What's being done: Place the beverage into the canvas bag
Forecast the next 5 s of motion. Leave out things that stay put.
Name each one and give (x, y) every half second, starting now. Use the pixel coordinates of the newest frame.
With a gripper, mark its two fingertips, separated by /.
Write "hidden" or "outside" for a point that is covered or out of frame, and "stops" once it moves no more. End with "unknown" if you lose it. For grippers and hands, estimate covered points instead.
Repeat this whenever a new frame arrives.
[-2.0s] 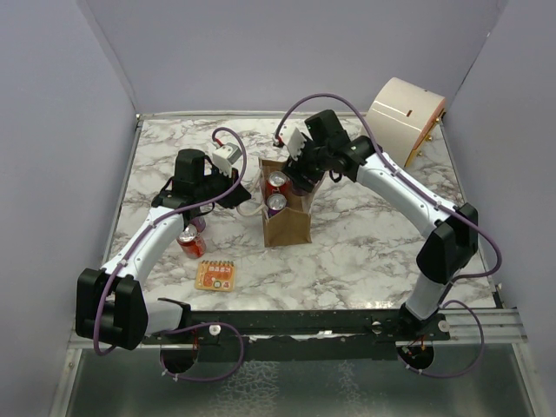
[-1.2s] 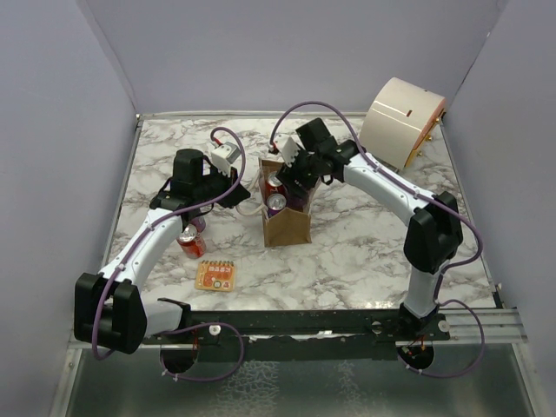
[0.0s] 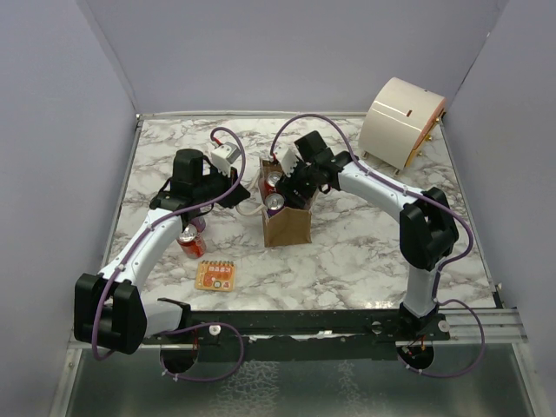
robot's left gripper: (249, 193)/(250, 193) (249, 192)/(250, 193) (249, 192)/(250, 193) (249, 192)/(250, 193) (248, 193)/(249, 194) (245, 184)/(251, 188) (226, 175)/(246, 194) (194, 178)/(218, 198) (179, 207)/(204, 226) (175, 230)/(198, 247) (183, 231)/(201, 246)
robot's right gripper: (289, 203)/(298, 187) (289, 204)/(298, 187) (289, 206)/(299, 184) (286, 196)/(298, 173) (286, 186)/(297, 160) (299, 183)/(309, 152) (336, 165)/(355, 138) (356, 154)/(380, 128) (348, 174)/(372, 149) stops

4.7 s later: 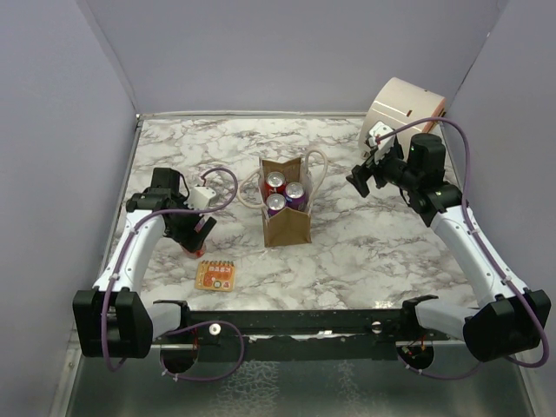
red cola can: (191, 242) (194, 244) (199, 238) (201, 207) (208, 173) (241, 157) (265, 150) (282, 176) (290, 189) (292, 201) (294, 209)
robot's left gripper: (180, 231)/(200, 247) (184, 231)/(200, 244) (188, 226)/(203, 240) (185, 193)/(202, 210) (189, 158)/(208, 174) (227, 140)/(243, 156) (250, 139)/(264, 154) (268, 162)/(279, 178) (283, 175)/(291, 193) (290, 186)/(296, 204) (292, 192)/(298, 209)
robot's right gripper: (347, 176)/(370, 152) (347, 176)/(370, 152) (345, 178)/(367, 152) (338, 189)/(352, 159) (306, 214)/(307, 181) (295, 225)/(295, 197) (291, 226)/(292, 204) (296, 234)/(295, 220) (299, 238)/(297, 225) stops

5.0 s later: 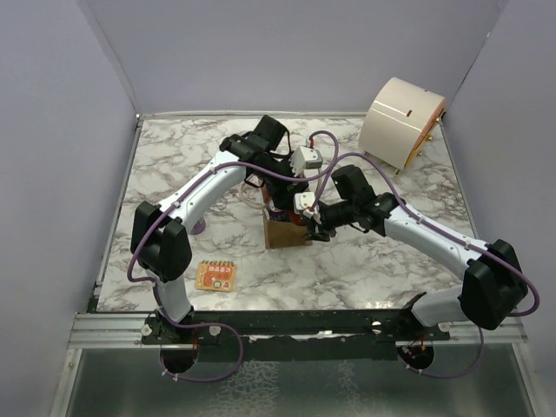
red cola can: (294, 209) (294, 210) (295, 211) (295, 210) (297, 208) (295, 210) (294, 213) (294, 216) (295, 219) stops
robot's left gripper: (292, 192)/(298, 209) (292, 195)/(295, 213) (293, 196)/(295, 214) (293, 194)/(296, 213) (293, 194)/(296, 213) (291, 196)/(292, 215) (287, 200)/(287, 220) (287, 205)/(286, 225) stops
robot's right gripper: (300, 239)/(299, 228) (302, 240)/(301, 228) (303, 242)/(301, 226) (304, 242)/(302, 222) (307, 238)/(306, 217) (316, 234)/(317, 213) (318, 234)/(319, 213) (319, 234)/(320, 213) (315, 242)/(315, 223) (310, 231)/(311, 222) (311, 227)/(311, 224)

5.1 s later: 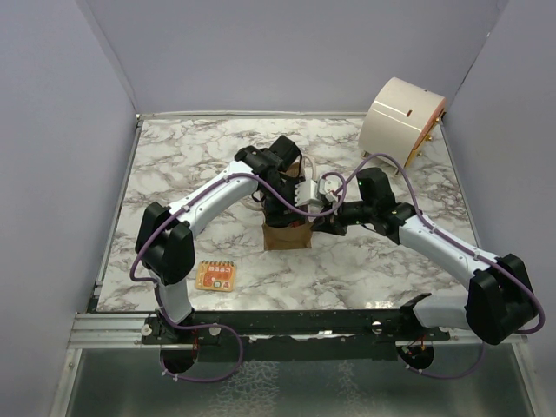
robot's left gripper: (286, 210)/(284, 229) (286, 210)/(285, 230) (290, 212)/(289, 232) (292, 214)/(291, 234) (294, 214)/(294, 234) (294, 211)/(296, 235) (293, 210)/(294, 235) (293, 206)/(293, 232) (289, 198)/(291, 225) (279, 178)/(287, 205) (215, 134)/(237, 157)
robot's right gripper: (311, 227)/(311, 225) (311, 228)/(311, 225) (314, 235)/(315, 229) (318, 238)/(319, 232) (321, 236)/(322, 230) (321, 235)/(322, 229) (318, 233)/(319, 227) (314, 228)/(315, 221) (313, 224)/(313, 216) (312, 218)/(313, 207) (315, 228)/(317, 212)

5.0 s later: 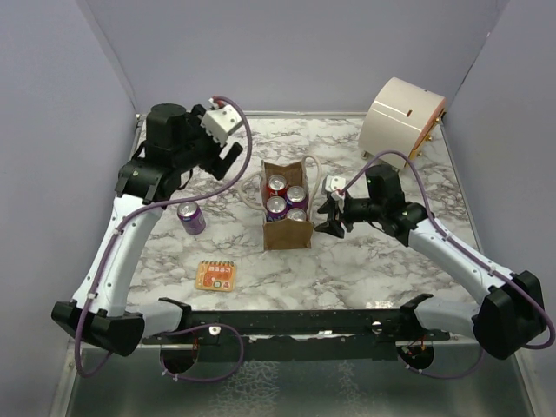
purple soda can: (191, 217) (191, 217) (191, 217) (193, 218) (194, 207) (216, 165) (253, 150) (273, 168) (277, 194) (278, 210) (280, 215)
robot's left gripper: (214, 134)/(236, 157) (166, 176)/(196, 189) (175, 206)/(200, 219) (184, 211)/(201, 219) (184, 205)/(202, 213) (200, 144)/(218, 159) (244, 136)/(258, 154) (267, 156)/(276, 177) (273, 191)/(278, 213) (273, 201)/(277, 222) (272, 205)/(275, 225)
robot's right gripper: (315, 228)/(317, 212) (323, 211)/(337, 180) (323, 212)/(337, 182) (322, 213)/(336, 183) (322, 214)/(335, 185) (317, 208)/(329, 179) (309, 200)/(318, 178) (307, 194)/(312, 180) (312, 204)/(316, 189) (313, 210)/(317, 194) (313, 211)/(317, 195)

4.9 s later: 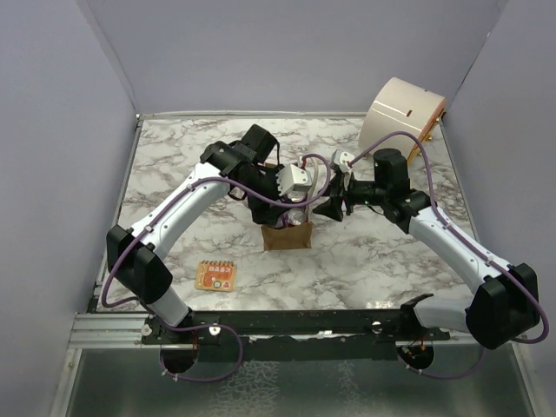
robot's left gripper: (272, 204)/(276, 224) (273, 208)/(276, 227) (274, 210)/(277, 229) (275, 214)/(278, 232) (275, 215)/(278, 233) stops

